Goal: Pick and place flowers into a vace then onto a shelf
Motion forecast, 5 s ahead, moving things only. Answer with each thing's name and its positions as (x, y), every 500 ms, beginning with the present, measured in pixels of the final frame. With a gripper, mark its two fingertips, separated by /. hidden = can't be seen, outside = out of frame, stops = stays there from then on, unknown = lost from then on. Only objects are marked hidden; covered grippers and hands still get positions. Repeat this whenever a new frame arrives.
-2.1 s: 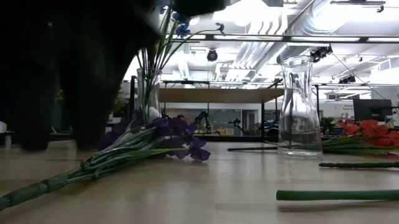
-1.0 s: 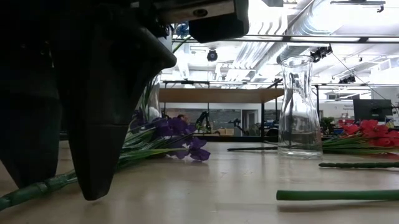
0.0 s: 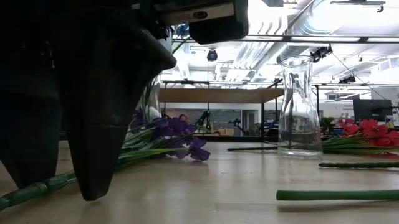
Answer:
purple flower bunch: (128, 151) (129, 152) (138, 151) (170, 86) (193, 32) (216, 12) hidden hidden hidden hidden hidden
left gripper: (35, 189)/(95, 199) (40, 194)/(56, 197) (40, 195)/(56, 197) (67, 83)/(81, 85) outside outside outside outside outside outside outside

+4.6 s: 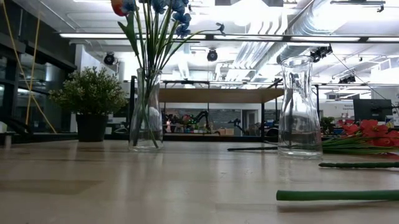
purple flower bunch: hidden hidden hidden hidden hidden hidden hidden hidden (102, 5) (112, 7) (122, 10)

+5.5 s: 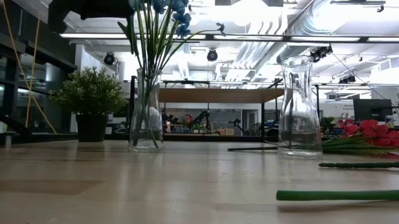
purple flower bunch: (132, 12) (133, 15) (136, 17) (137, 18) (137, 20) (135, 23) (134, 27) (132, 29) (131, 29) (126, 27) (126, 26)
left gripper: (127, 14)/(133, 11) (131, 20)/(136, 17) (134, 26)/(139, 22) (135, 28)/(141, 25) (135, 30)/(141, 27) (136, 36)/(143, 31) (136, 43)/(145, 37) (135, 47)/(145, 40) (127, 41)/(137, 35) (109, 23)/(121, 11) (107, 20)/(119, 6)

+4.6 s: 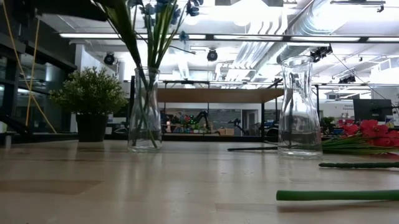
purple flower bunch: (125, 26) (126, 26) (125, 26) (130, 28) (136, 33) (143, 39) (144, 40) (141, 40) stops
left gripper: (105, 19)/(117, 4) (107, 20)/(120, 6) outside outside (121, 33)/(131, 23) (117, 36)/(128, 26) (116, 38)/(127, 27) (108, 44)/(120, 30) (91, 49)/(107, 17) outside outside

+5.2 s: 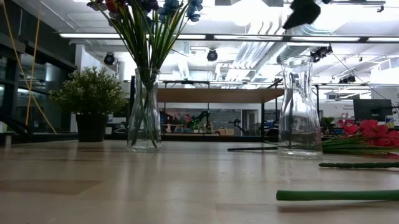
right gripper: (283, 27)/(287, 29) (303, 36)/(307, 38) (324, 46)/(328, 47) (328, 48)/(332, 49) (308, 55)/(317, 55) (311, 70)/(325, 69) (320, 91)/(333, 89) (322, 104)/(336, 102) (316, 116)/(329, 116) (311, 129)/(323, 130) (309, 144)/(323, 145)

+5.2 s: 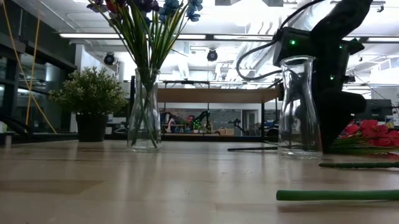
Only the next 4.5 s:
red flower bunch: (352, 140) (352, 140) (352, 140) (351, 140) (362, 132) (371, 106) (369, 68) (364, 26) (375, 5) hidden
right gripper: (308, 150)/(322, 152) (310, 151)/(322, 152) (314, 150)/(321, 152) (315, 150)/(320, 151) (323, 140)/(328, 140) (328, 109)/(333, 110) outside outside outside outside

